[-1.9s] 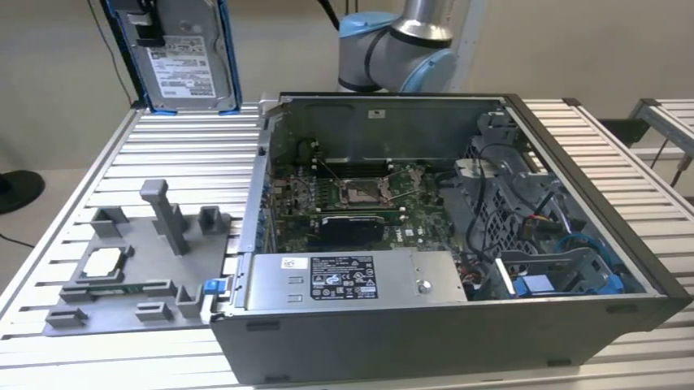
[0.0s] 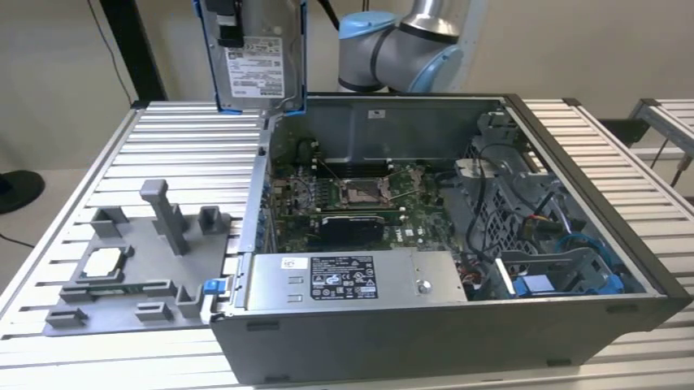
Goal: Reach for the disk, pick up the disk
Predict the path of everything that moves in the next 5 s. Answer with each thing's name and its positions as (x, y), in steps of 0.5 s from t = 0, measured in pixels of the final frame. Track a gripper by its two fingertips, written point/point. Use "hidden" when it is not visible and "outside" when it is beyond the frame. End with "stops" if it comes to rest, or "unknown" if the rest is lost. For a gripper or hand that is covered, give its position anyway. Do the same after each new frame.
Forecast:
hard disk in blue caddy: (252, 46) (273, 46) (294, 46) (315, 46) (335, 46) (355, 46) (373, 46) (392, 46) (410, 46) (429, 46) (448, 46)
gripper: (250, 40)/(250, 40) (270, 40)/(270, 40) (291, 40)/(291, 40) (311, 41)/(311, 41) (331, 41)/(331, 41) (350, 41)/(350, 41) (368, 41)/(368, 41) (387, 41)/(387, 41) (406, 41)/(406, 41) (425, 41)/(425, 41) (443, 41)/(443, 41)

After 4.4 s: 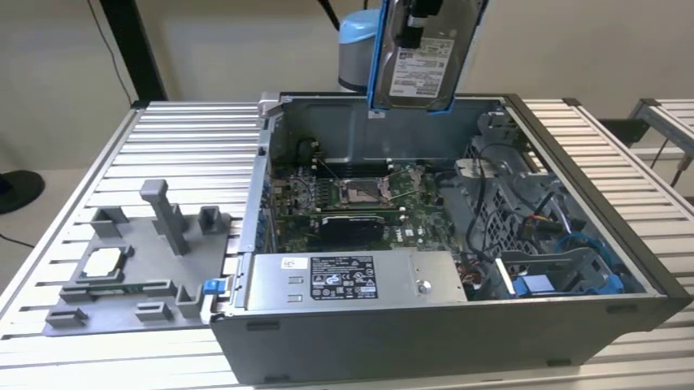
hard disk in blue caddy: (425, 46) (445, 46) (460, 46) (473, 48) (485, 48) (501, 49) (513, 50) (519, 50) (521, 51) (523, 52) (531, 58)
gripper: (421, 41)/(421, 41) (440, 41)/(440, 41) (457, 41)/(457, 41) (466, 43)/(466, 43) (477, 45)/(477, 45) (494, 45)/(494, 45) (509, 45)/(509, 45) (512, 45)/(512, 45) (512, 45)/(512, 45) (514, 48)/(514, 48) (521, 55)/(521, 55)

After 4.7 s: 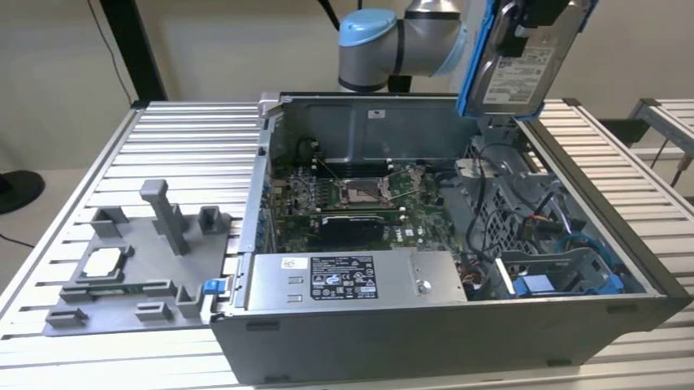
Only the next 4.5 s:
hard disk in blue caddy: (526, 54) (534, 60) (542, 66) (550, 73) (561, 83) (573, 93) (586, 105) (602, 121) (611, 133) (616, 140)
gripper: (517, 50)/(517, 50) (524, 58)/(524, 58) (532, 66)/(532, 66) (540, 73)/(540, 73) (550, 83)/(550, 83) (561, 94)/(561, 94) (574, 107)/(574, 107) (588, 120)/(588, 120) (599, 134)/(599, 134) (612, 149)/(612, 149)

